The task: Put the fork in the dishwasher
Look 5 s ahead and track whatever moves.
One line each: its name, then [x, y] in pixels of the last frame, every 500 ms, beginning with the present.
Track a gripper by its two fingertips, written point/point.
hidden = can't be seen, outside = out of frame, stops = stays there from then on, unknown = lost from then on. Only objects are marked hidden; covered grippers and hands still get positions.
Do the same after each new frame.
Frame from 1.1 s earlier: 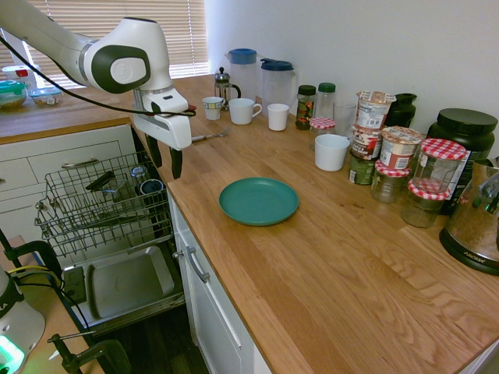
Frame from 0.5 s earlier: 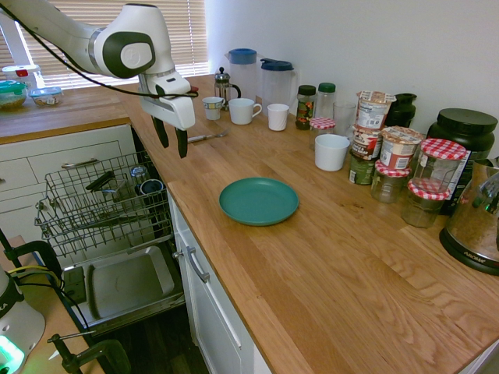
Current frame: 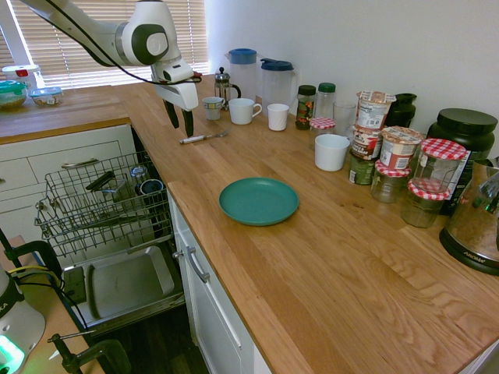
metal fork with white handle: [203, 138] [203, 138] [203, 138] [203, 138] [203, 138] [203, 138] [203, 138] [202, 136] [180, 118] [155, 122] [128, 138]
gripper: [191, 134]/[179, 127] [206, 128]/[195, 121] [208, 135]/[200, 128] [208, 140]/[201, 133] [209, 141]/[201, 134] [208, 140]/[202, 135] [208, 138]/[205, 136] [207, 137]/[206, 136] [189, 116]/[188, 116] [155, 122]/[155, 122] [131, 136]/[130, 136]

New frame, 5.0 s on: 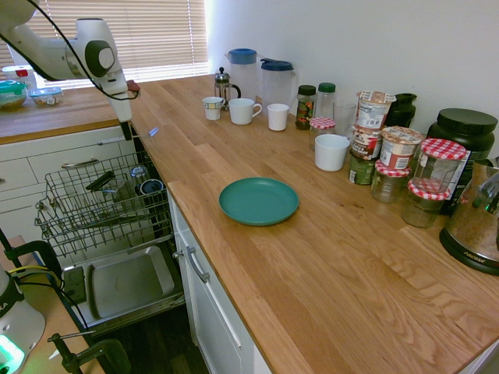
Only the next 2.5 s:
metal fork with white handle: [128, 138] [95, 162] [93, 186] [103, 203] [105, 212] [106, 216]
gripper: [131, 136]/[130, 136] [96, 161]/[96, 160] [94, 189]/[94, 189] [104, 202]/[104, 201] [104, 210]/[104, 210] [106, 214]/[106, 213]

